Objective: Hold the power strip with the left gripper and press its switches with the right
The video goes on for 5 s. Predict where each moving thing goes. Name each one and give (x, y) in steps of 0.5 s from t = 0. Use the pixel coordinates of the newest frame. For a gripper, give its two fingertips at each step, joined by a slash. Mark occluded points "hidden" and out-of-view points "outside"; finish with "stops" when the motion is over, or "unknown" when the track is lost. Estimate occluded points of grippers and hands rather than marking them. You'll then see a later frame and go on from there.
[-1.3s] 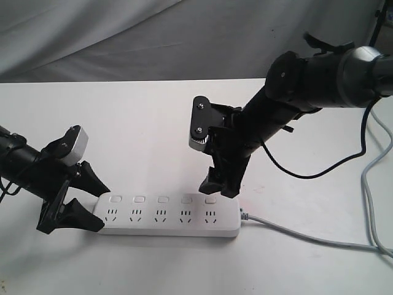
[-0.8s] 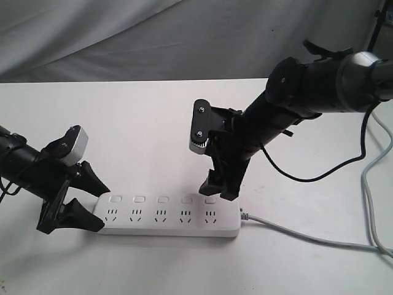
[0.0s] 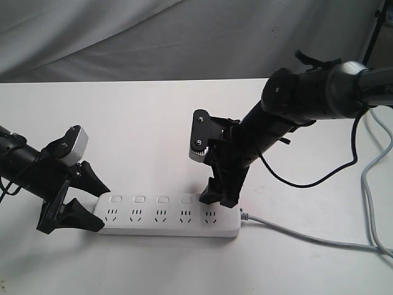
robot's right gripper: (202, 204)/(205, 169) (206, 206)/(208, 172) (191, 174)/(197, 138) (175, 136)/(186, 96) (167, 66)/(188, 15) (190, 29)/(196, 14) (191, 83)/(191, 83) outside outside outside outside

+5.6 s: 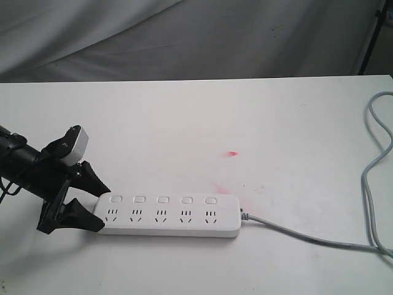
robot's left gripper: (113, 200)/(108, 231) (113, 200)/(108, 231) (113, 200)/(108, 231) (113, 200)/(108, 231) (113, 200)/(108, 231) (113, 200)/(108, 231) (114, 199)/(109, 229) (114, 199)/(109, 229) (115, 193)/(109, 234) (103, 158)/(103, 171) (94, 139)/(94, 140)

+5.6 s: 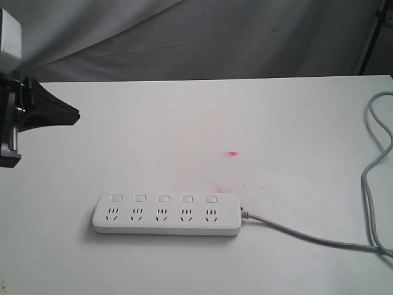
robot's left gripper: (86, 121)/(86, 122) (19, 46)/(20, 46) outside outside outside outside outside outside outside outside outside

